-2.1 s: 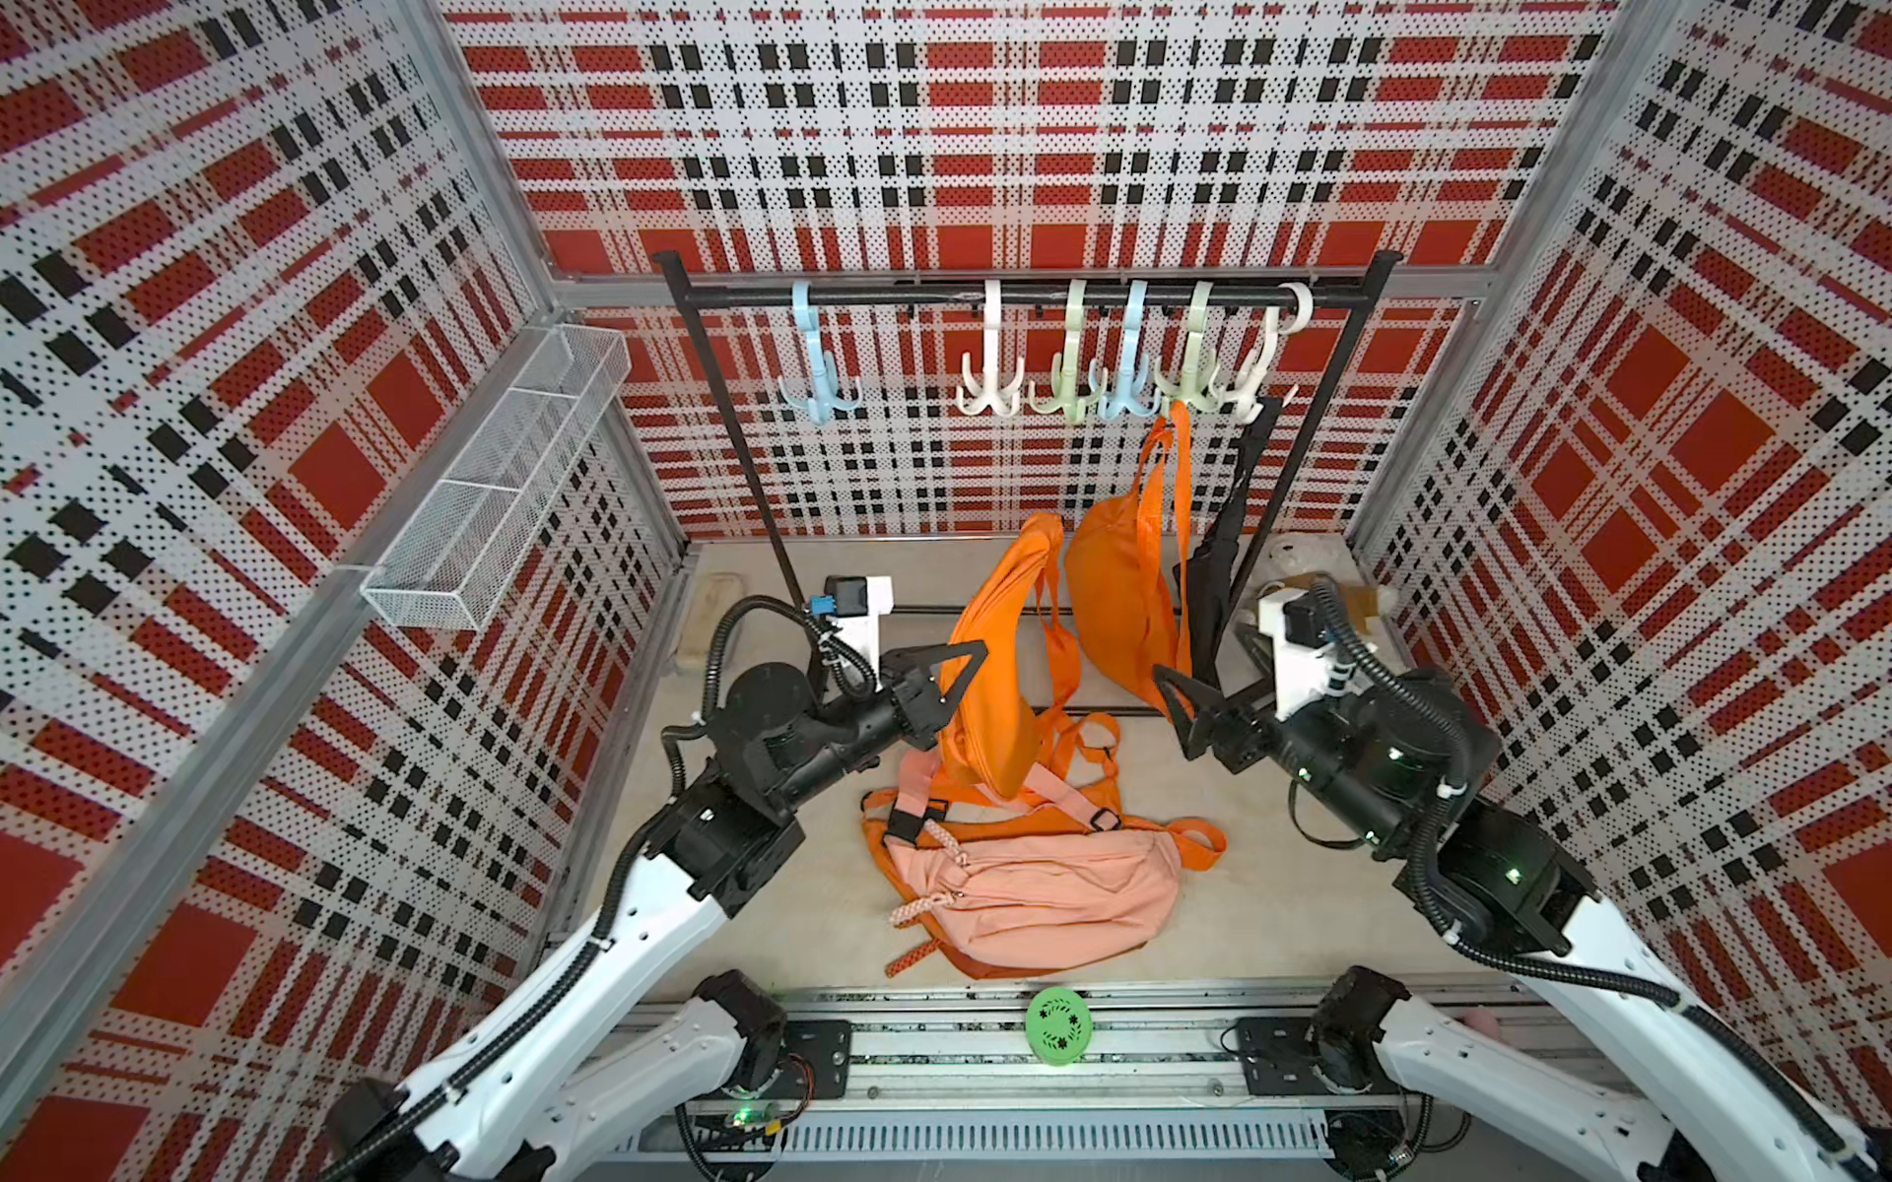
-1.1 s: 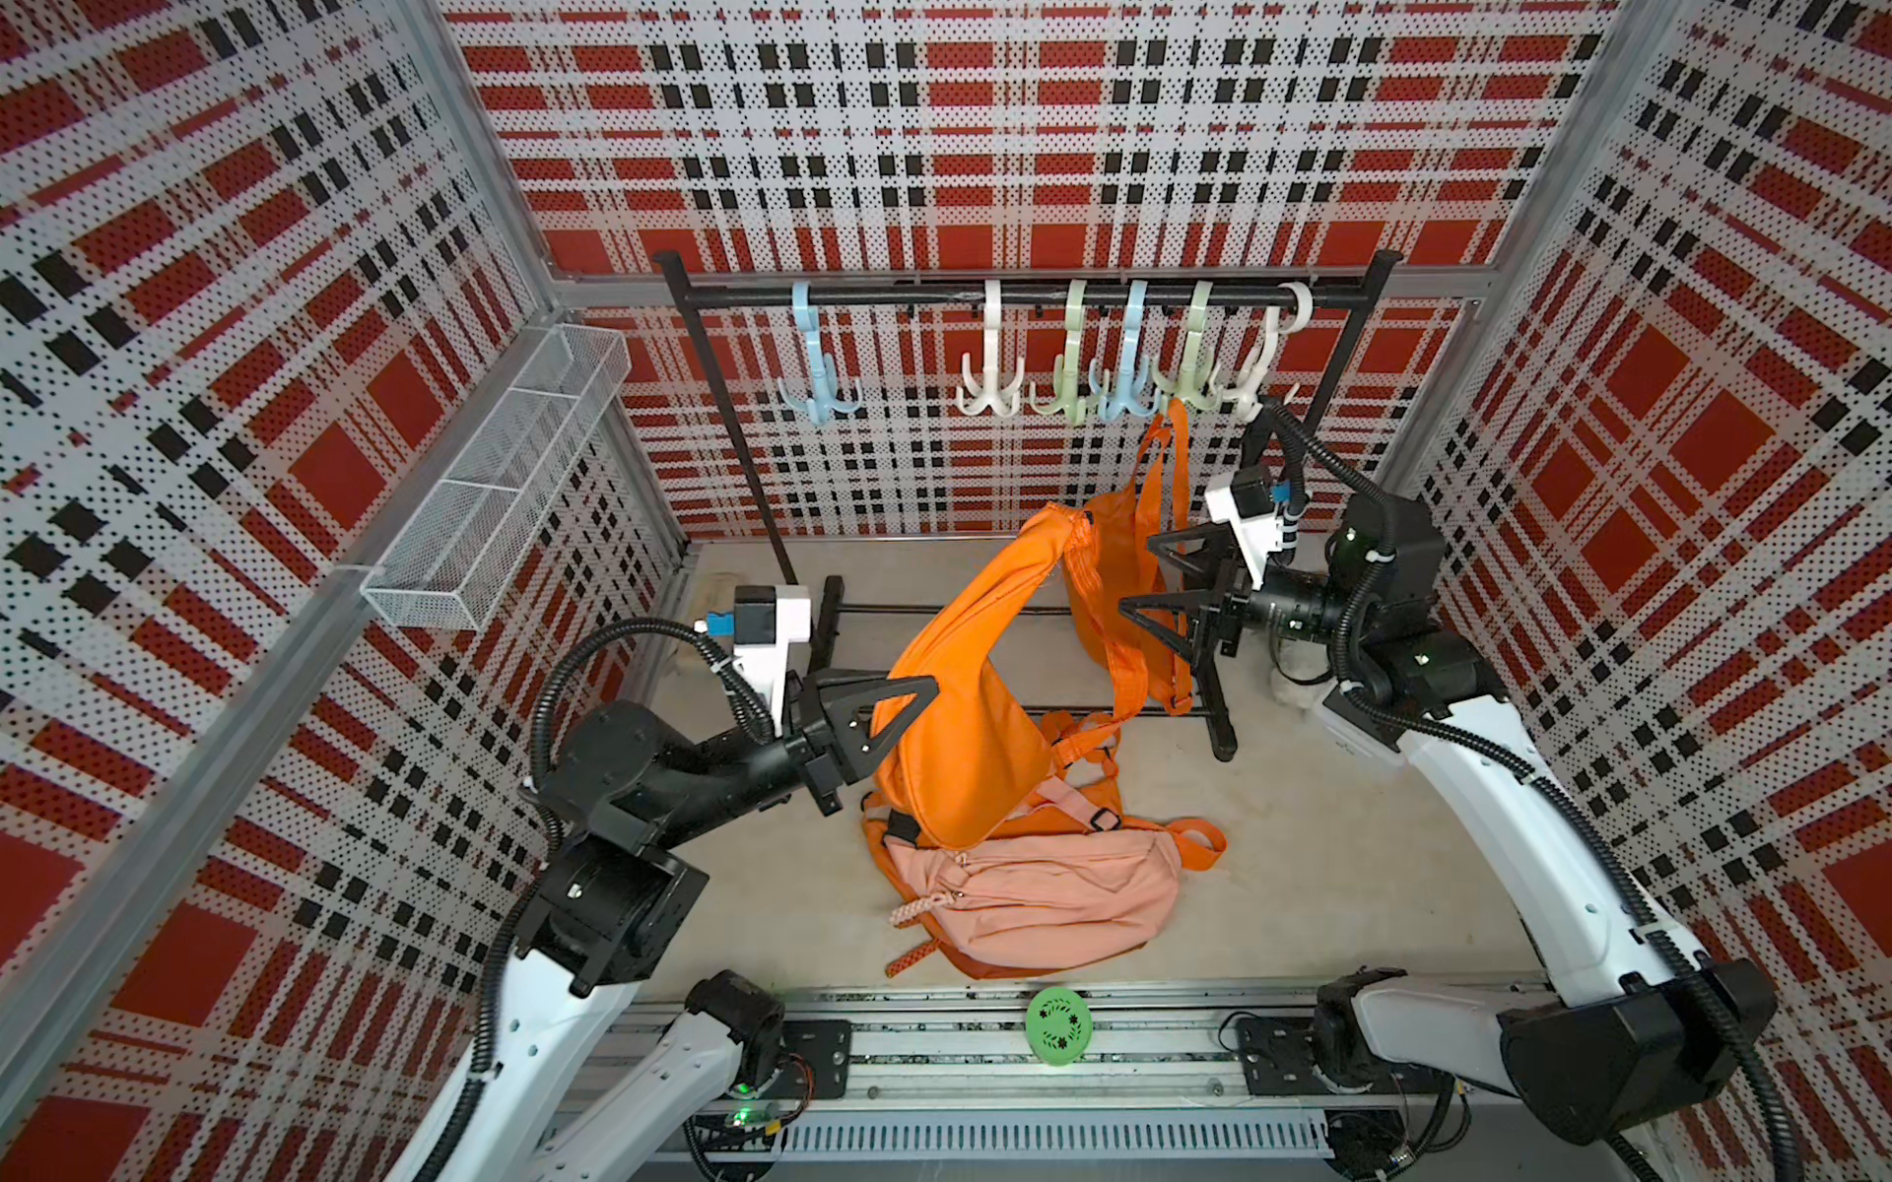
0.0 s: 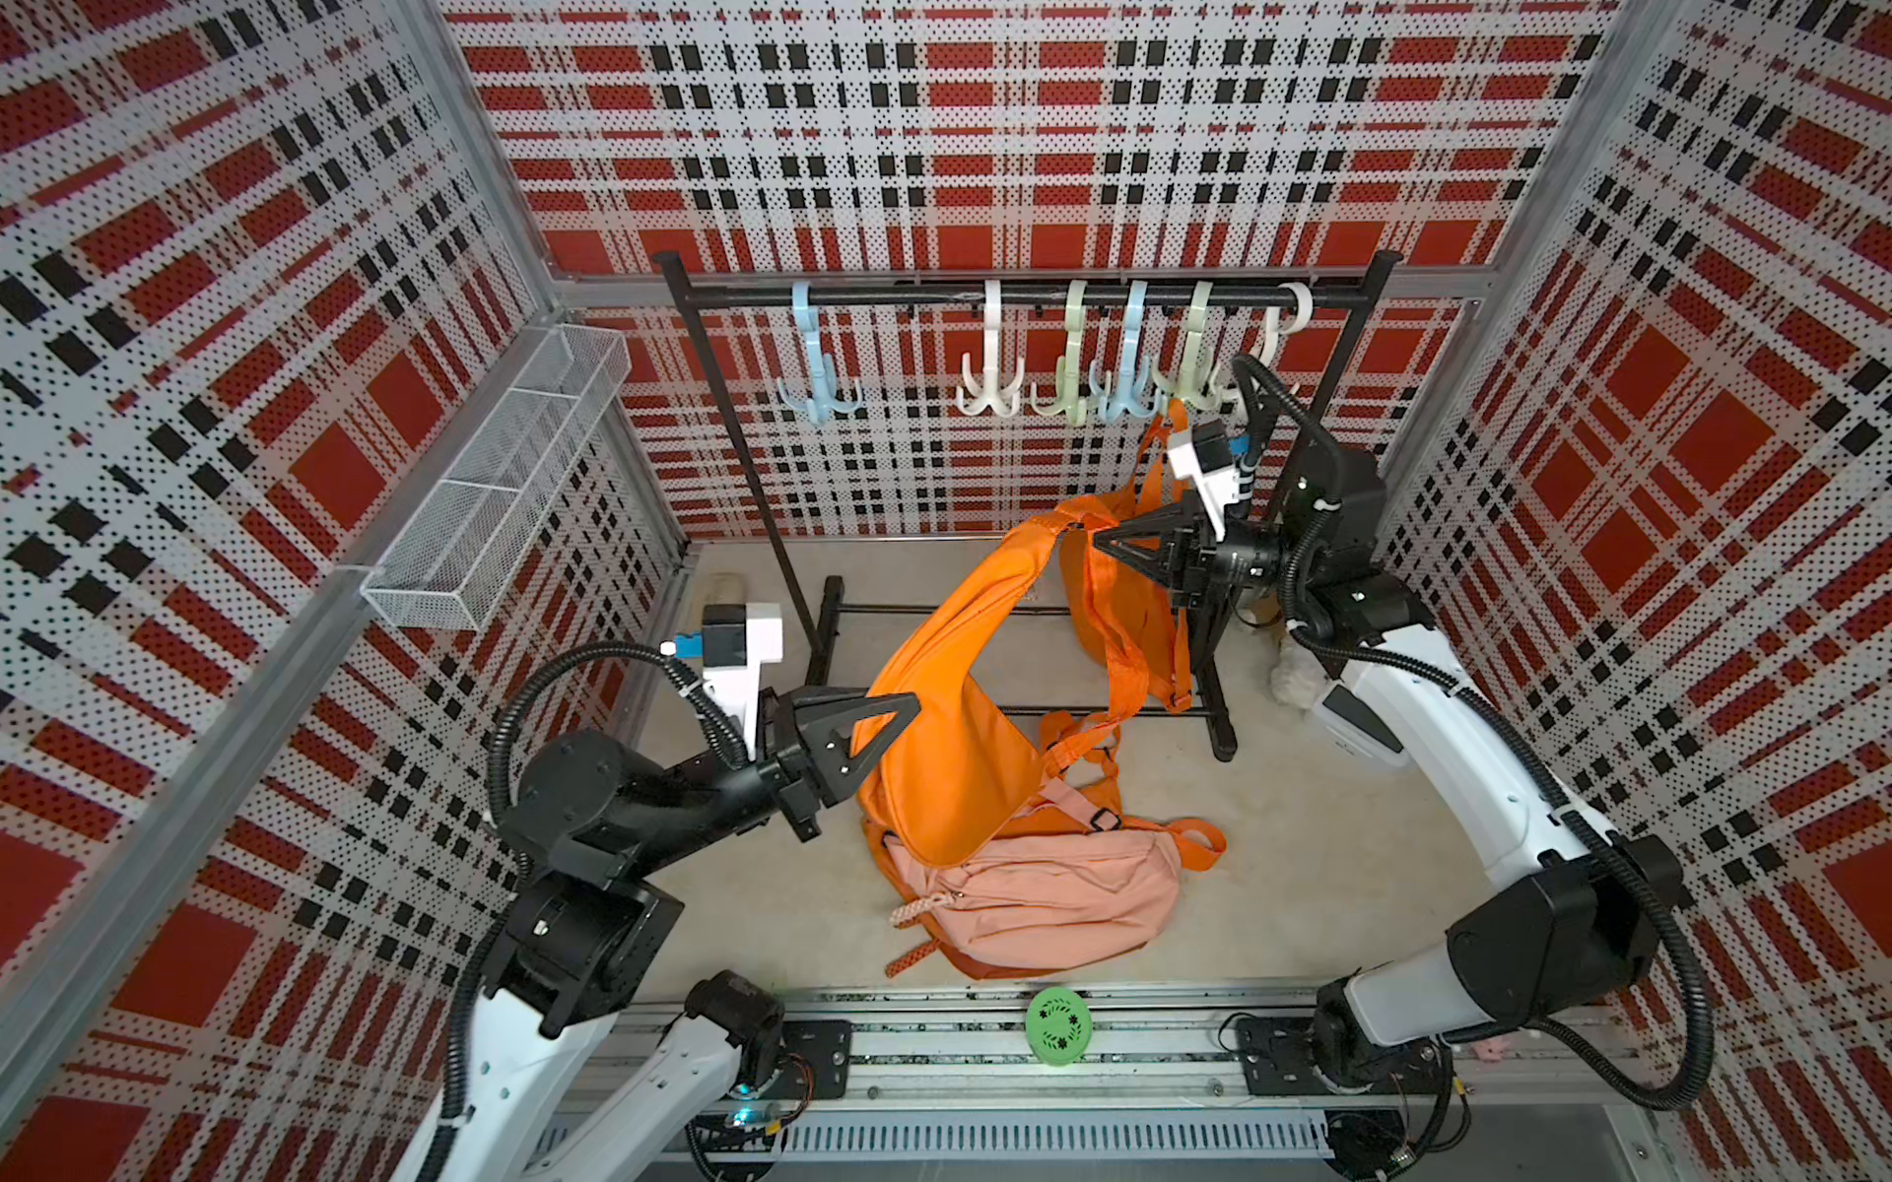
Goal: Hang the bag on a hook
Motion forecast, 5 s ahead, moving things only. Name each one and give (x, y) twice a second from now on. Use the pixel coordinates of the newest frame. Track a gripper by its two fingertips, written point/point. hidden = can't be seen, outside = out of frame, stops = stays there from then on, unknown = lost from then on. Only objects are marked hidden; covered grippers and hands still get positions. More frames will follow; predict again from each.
orange sling bag: (961, 733) (996, 689) (1028, 636) (1027, 614) (1031, 612) (1010, 599) (1018, 600) (1038, 611) (1049, 618) (1057, 622) (1066, 627)
robot's left gripper: (914, 690)/(917, 697) (968, 653)/(973, 658) (1012, 593)/(1018, 597) (1000, 576)/(1007, 579) (1013, 579)/(1019, 582) (988, 559)/(994, 561) (999, 564)/(1005, 567) (1023, 580)/(1029, 582) (1035, 587)/(1042, 589) (1027, 579)/(1033, 580) (1036, 599)/(1041, 599)
robot's right gripper: (1097, 539)/(1097, 538) (1188, 452)/(1189, 451) (1171, 445)/(1172, 445) (1154, 419)/(1155, 418) (1161, 408)/(1163, 408) (1163, 394)/(1165, 393) (1139, 402)/(1140, 401) (1135, 419)/(1137, 419) (1139, 436)/(1141, 436) (1132, 427)/(1134, 427) (1136, 465)/(1138, 464)

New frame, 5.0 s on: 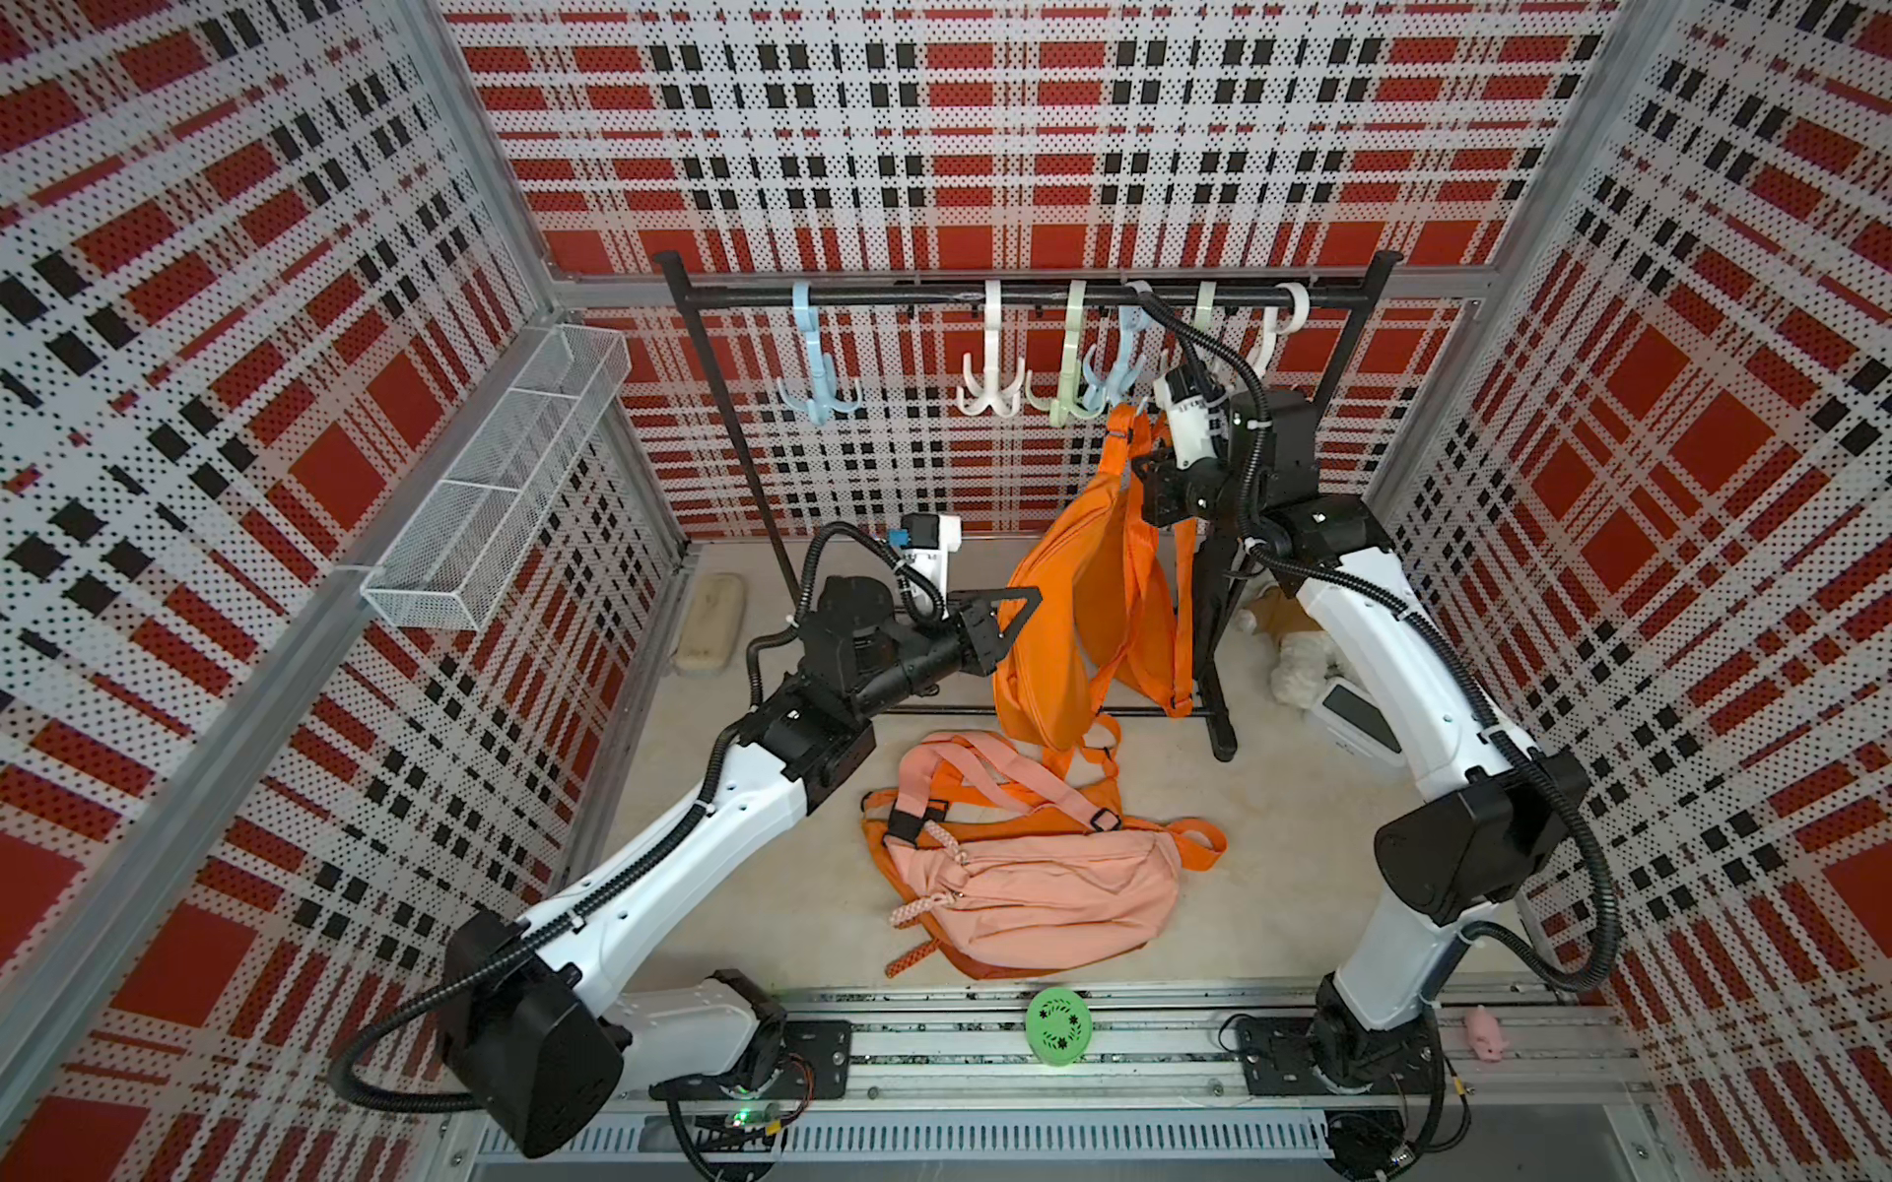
orange sling bag: (1064, 626) (1080, 608) (1094, 579) (1119, 582) stops
pink waist bag: (1035, 884) (1035, 884) (1035, 884) (1035, 884) (1034, 884) (1032, 886) (1047, 793) (1042, 727) (1030, 716) (1021, 718) (988, 702)
robot's left gripper: (1035, 596)/(1040, 596) (1088, 650)/(1126, 653) (1051, 657)/(1096, 670) (849, 670)/(889, 655) (816, 683)/(856, 666) (812, 692)/(852, 676) (875, 696)/(923, 701) (970, 715)/(1030, 734) (1015, 689)/(1059, 702) (992, 679)/(1021, 685) (995, 676)/(998, 677)
robot's right gripper: (1134, 463)/(1136, 462) (1179, 455)/(1215, 448) (1154, 538)/(1222, 515) (1037, 794)/(1081, 718) (1025, 926)/(1058, 855) (1038, 891)/(1039, 888) (1073, 773)/(1075, 771) (1085, 711)/(1087, 709) (1055, 718)/(1057, 716) (1073, 711)/(1075, 709) (1033, 762)/(1063, 715)

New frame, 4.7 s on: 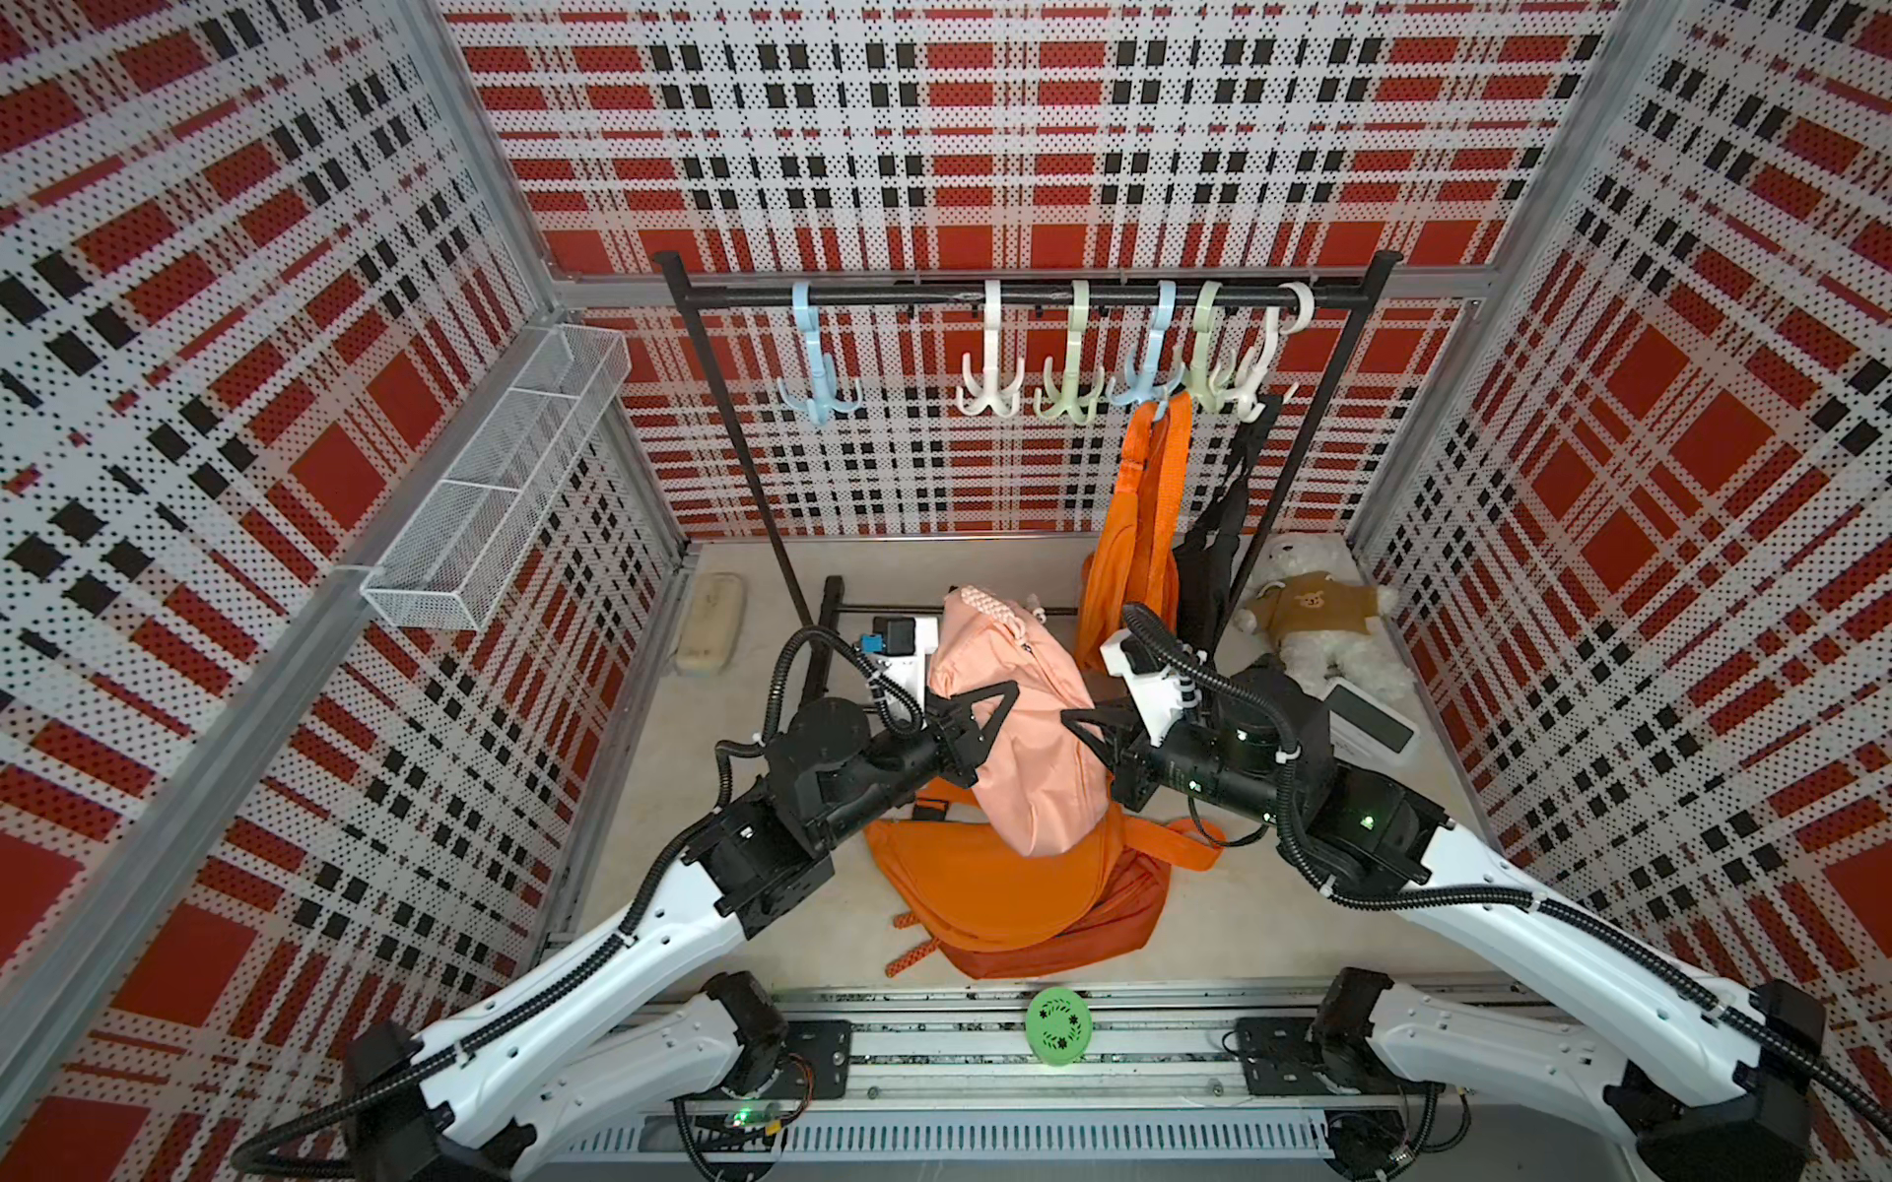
pink waist bag: (1017, 718) (970, 691) (982, 721) (1005, 742) (1011, 768) (1005, 774) (987, 748) (1037, 630) (1058, 556) (1061, 544) (1055, 573)
robot's left gripper: (1004, 683)/(1013, 685) (965, 658)/(967, 659) (965, 696)/(964, 700) (989, 721)/(986, 726) (1001, 745)/(998, 750) (993, 759)/(989, 764) (979, 734)/(977, 740) (1040, 615)/(1040, 618) (1063, 544)/(1064, 546) (1065, 526)/(1066, 529) (1060, 562)/(1061, 564)
robot's right gripper: (1065, 714)/(1067, 712) (1069, 769)/(1103, 702) (1143, 711)/(1182, 640) (1114, 714)/(1137, 637) (1080, 686)/(1085, 603) (1066, 651)/(1065, 649) (1117, 586)/(1117, 584) (1128, 483)/(1129, 482) (1123, 404)/(1125, 404) (1119, 379)/(1121, 378) (1101, 411)/(1102, 410)

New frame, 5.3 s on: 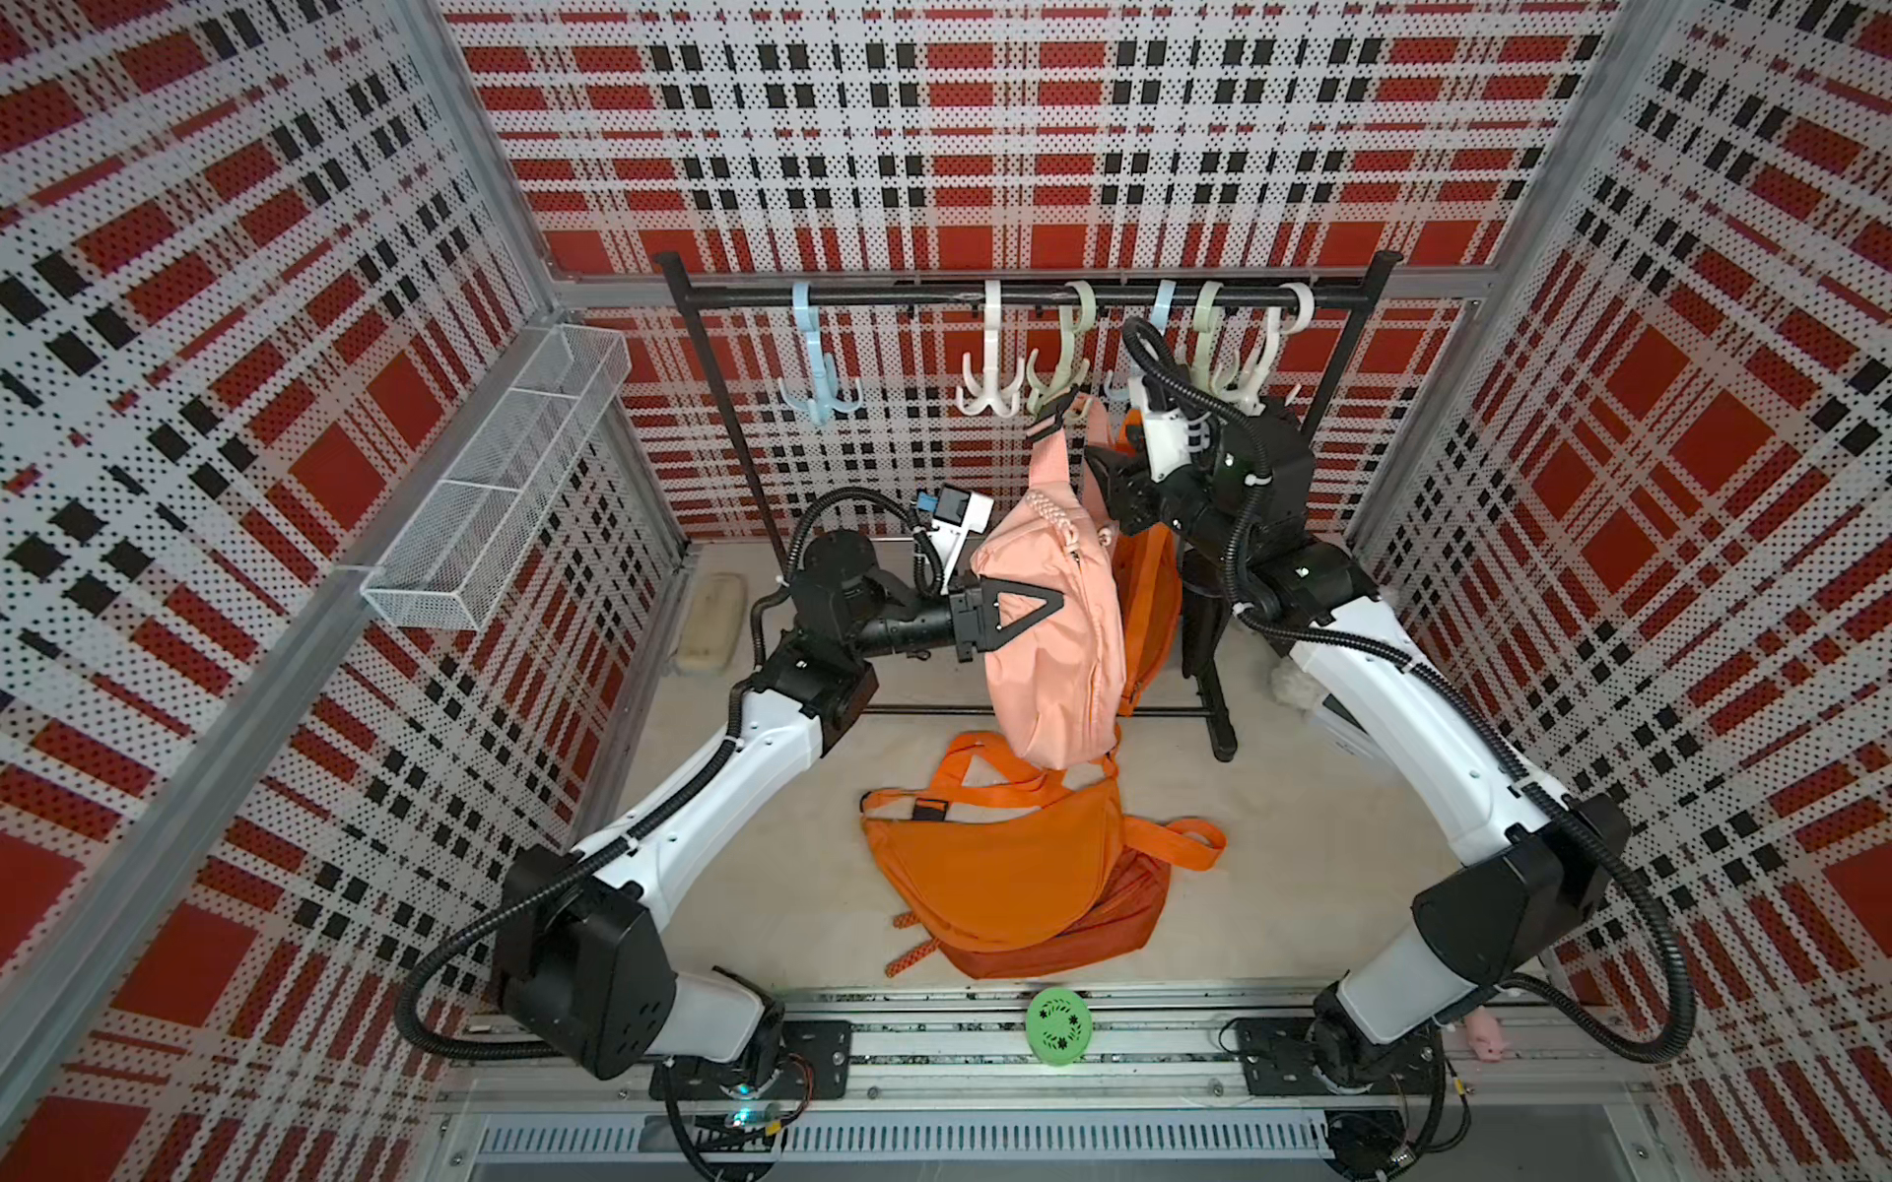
orange sling bag: (1141, 585) (1135, 567) (1109, 505) (1112, 567) (1115, 544) (1106, 553) stops
pink waist bag: (1053, 615) (1073, 606) (1038, 523) (1014, 579) (1029, 579) (1011, 550) stops
orange crescent bag: (999, 863) (999, 863) (999, 863) (999, 863) (999, 863) (993, 860) (986, 809) (990, 694) (986, 690) (1003, 679) (996, 697)
robot's left gripper: (1057, 596)/(1058, 598) (1035, 610)/(1063, 633) (962, 639)/(1009, 670) (827, 709)/(867, 693) (832, 704)/(868, 695) (803, 717)/(850, 713) (796, 714)/(846, 714) (936, 768)/(984, 794) (977, 739)/(1033, 759) (996, 702)/(1041, 712) (996, 707)/(1002, 708)
robot's right gripper: (1085, 450)/(1124, 431) (1126, 477)/(1196, 443) (1089, 583)/(1161, 538) (1025, 780)/(1070, 707) (1008, 909)/(1040, 829) (1000, 938)/(1015, 896) (1000, 842)/(1002, 839) (1022, 741)/(1024, 738) (1018, 743)/(1020, 741) (986, 775)/(989, 773) (994, 773)/(1006, 761)

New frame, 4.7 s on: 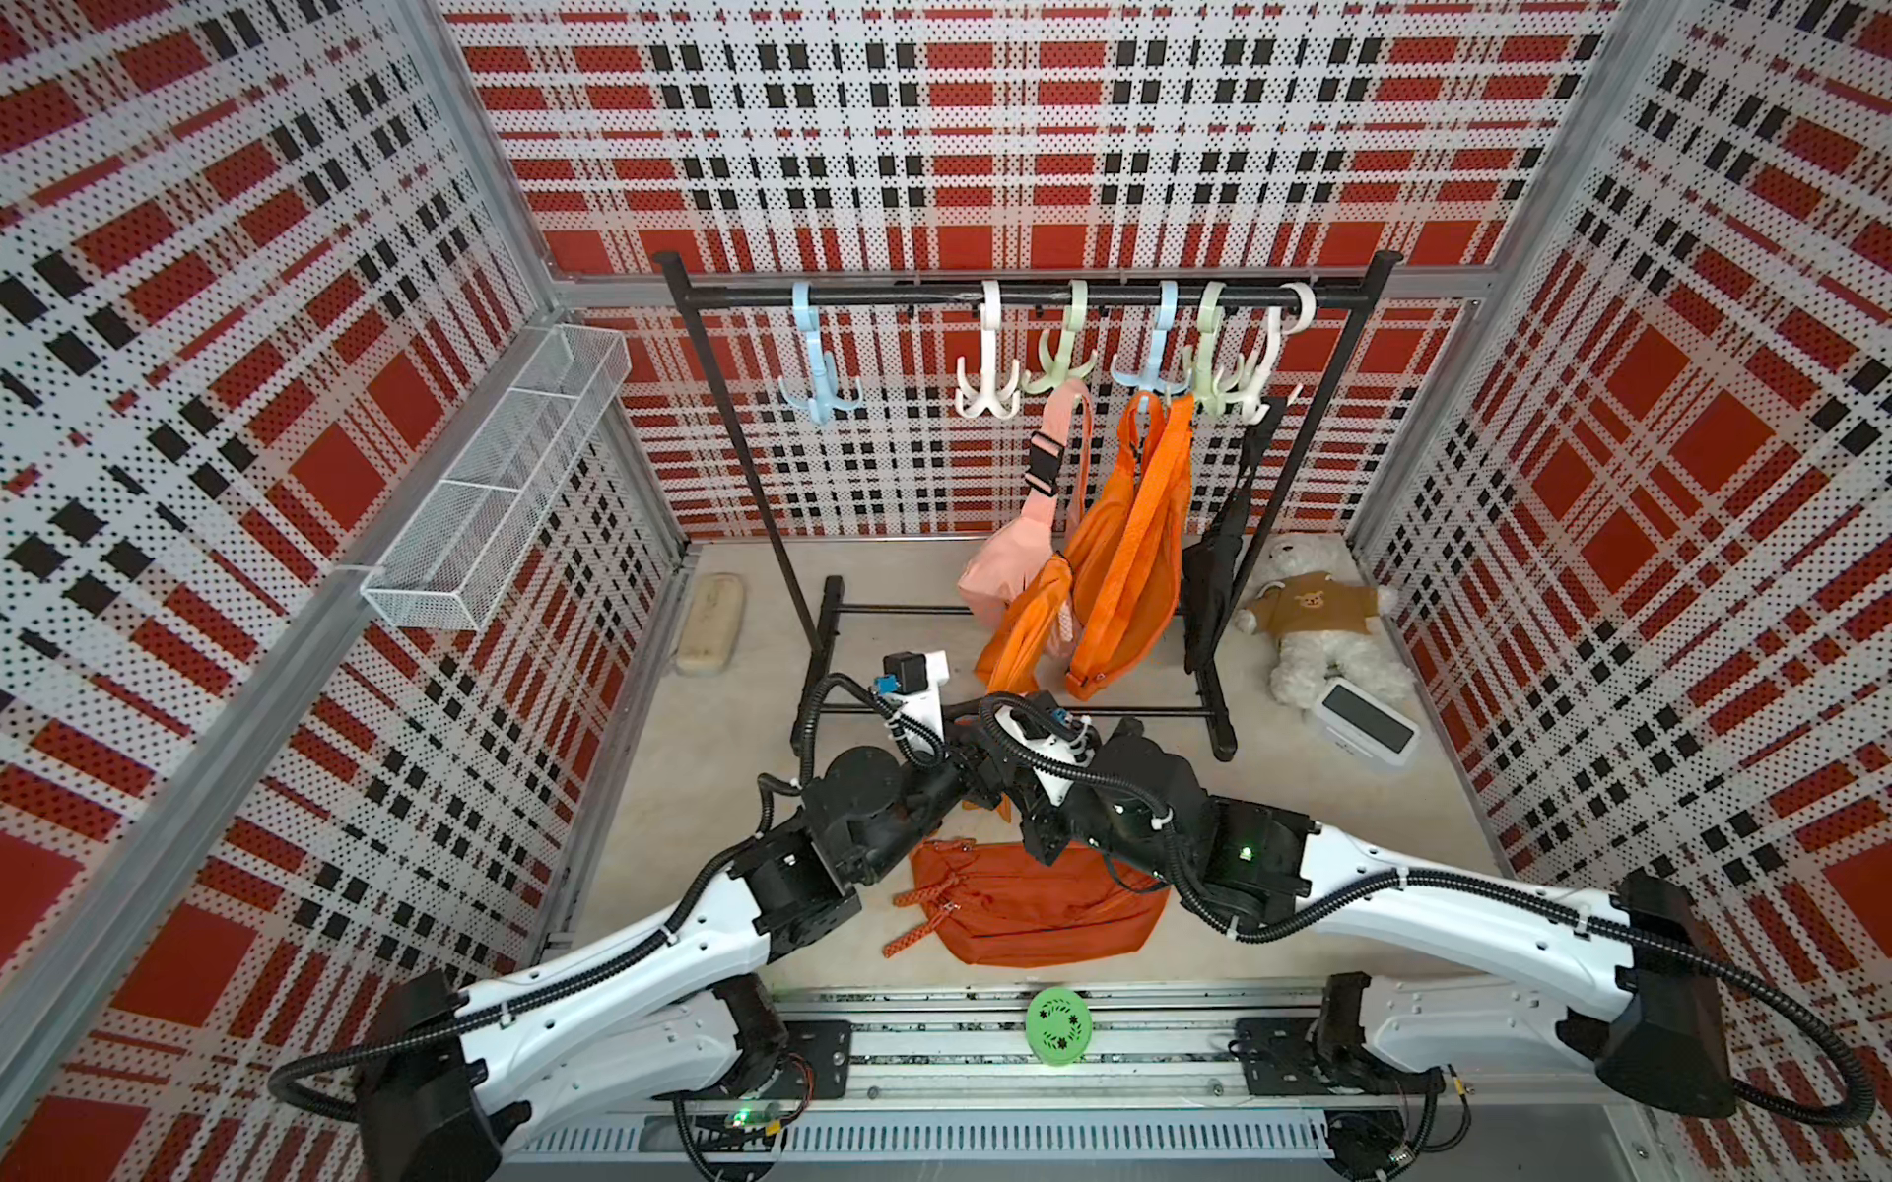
orange crescent bag: (1014, 674) (987, 709) (943, 702) (972, 731) (975, 736) (971, 741) (961, 731) (946, 708) (937, 696) (930, 686) (924, 671)
robot's left gripper: (1007, 701)/(1031, 707) (964, 702)/(969, 703) (912, 697)/(913, 700) (917, 729)/(917, 735) (923, 731)/(923, 737) (919, 734)/(919, 740) (912, 725)/(913, 730) (900, 707)/(901, 712) (892, 706)/(894, 711) (880, 682)/(883, 685) (880, 641)/(883, 642)
robot's right gripper: (988, 769)/(991, 766) (1015, 773)/(1074, 718) (1101, 741)/(1164, 686) (1097, 728)/(1162, 662) (1068, 722)/(1120, 655) (1086, 698)/(1151, 637) (1069, 700)/(1133, 643) (1025, 695)/(1093, 649) (1054, 618)/(1074, 607) (1087, 577)/(1089, 575) (1033, 550)/(1052, 538)

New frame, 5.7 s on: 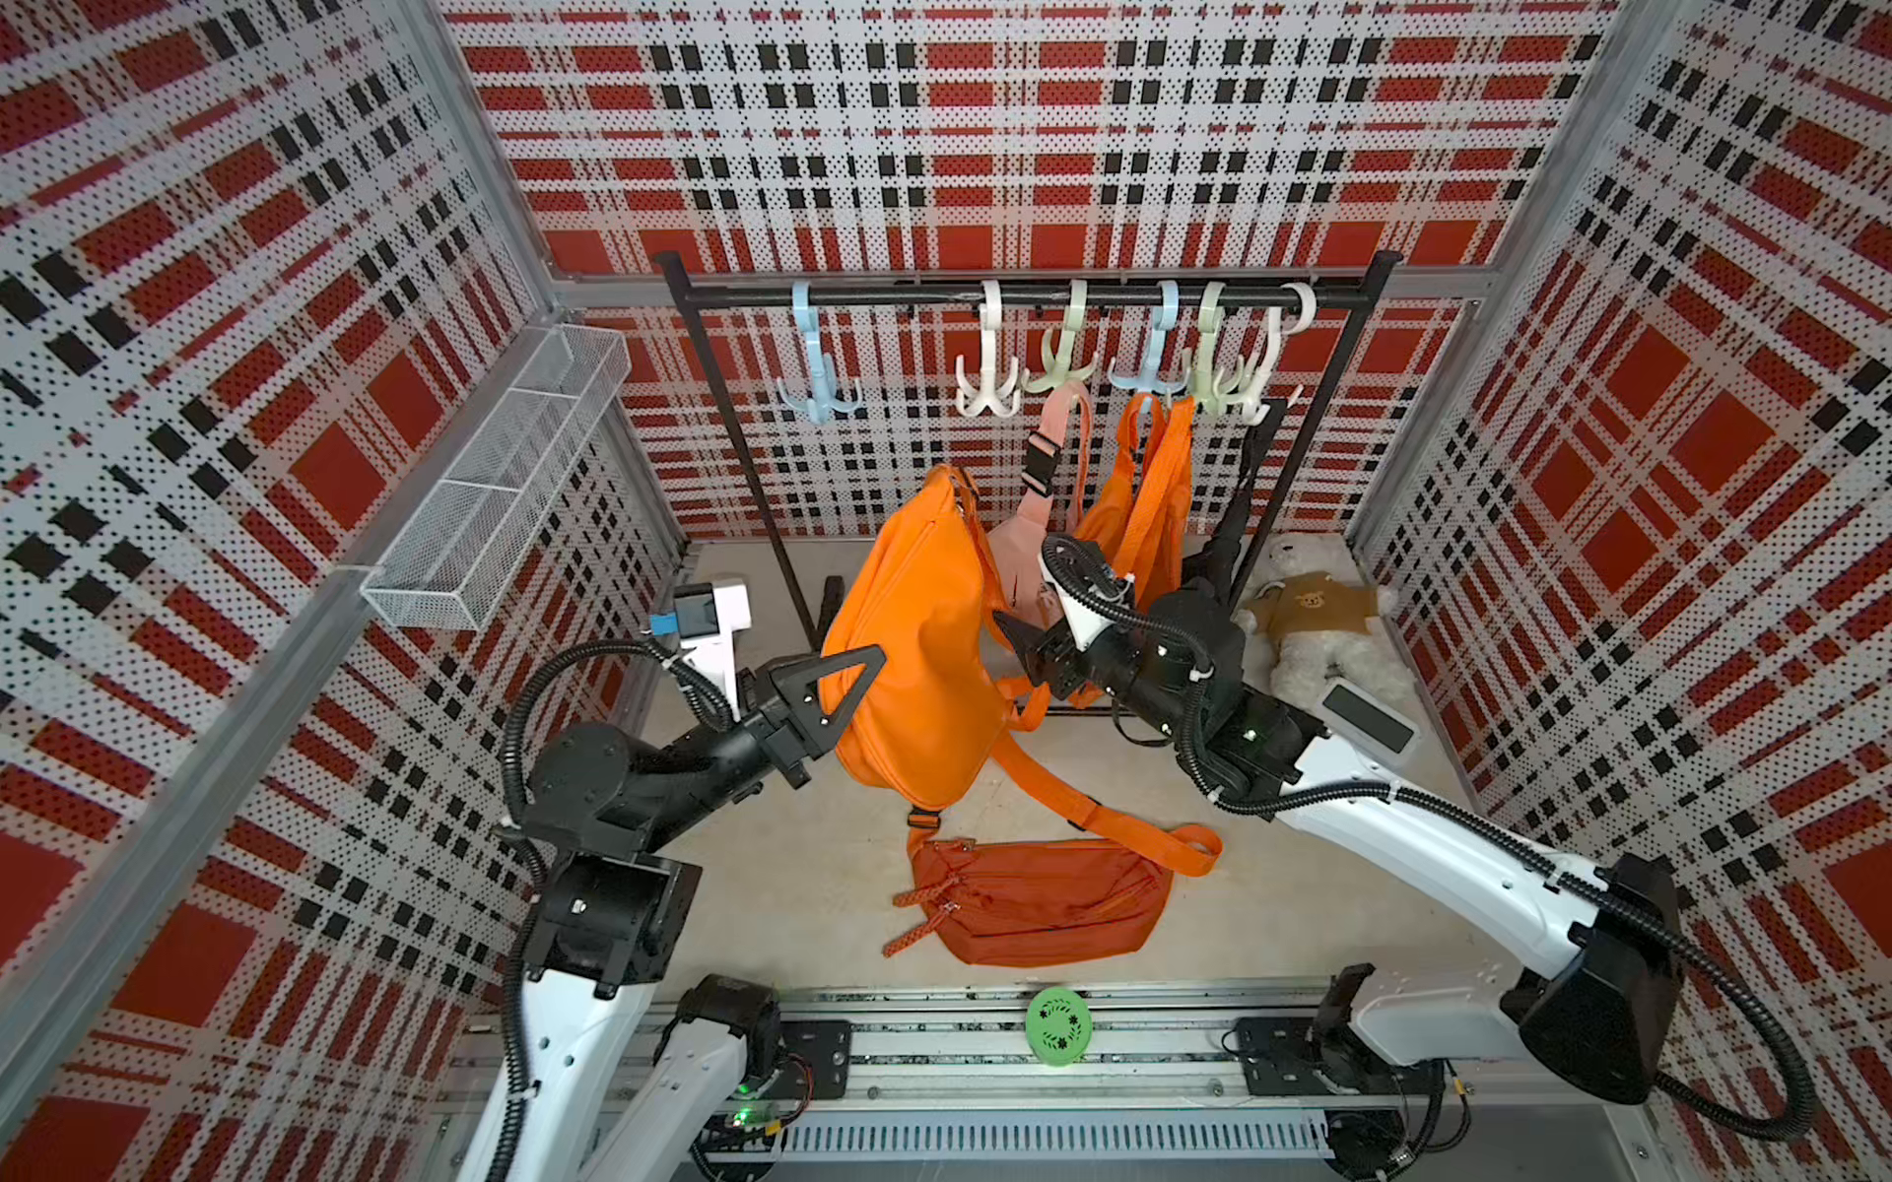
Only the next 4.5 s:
orange crescent bag: (916, 650) (916, 644) (902, 603) (918, 601) (935, 599) (952, 597) (955, 612) (966, 624) (967, 608) (960, 575)
robot's left gripper: (876, 646)/(879, 649) (869, 643)/(872, 646) (853, 596)/(855, 596) (897, 567)/(899, 568) (913, 566)/(915, 567) (917, 574)/(919, 574) (922, 593)/(925, 593) (922, 623)/(925, 622) (906, 654)/(944, 651) (801, 644)/(846, 625)
robot's right gripper: (993, 615)/(1039, 577) (978, 599)/(985, 593) (1024, 479)/(1026, 478) (1011, 458)/(1013, 457) (1011, 431)/(1012, 431) (1003, 453)/(1005, 452) (993, 474)/(994, 474) (983, 503)/(1002, 495) (1045, 519)/(1100, 496) (1047, 620)/(1103, 588)

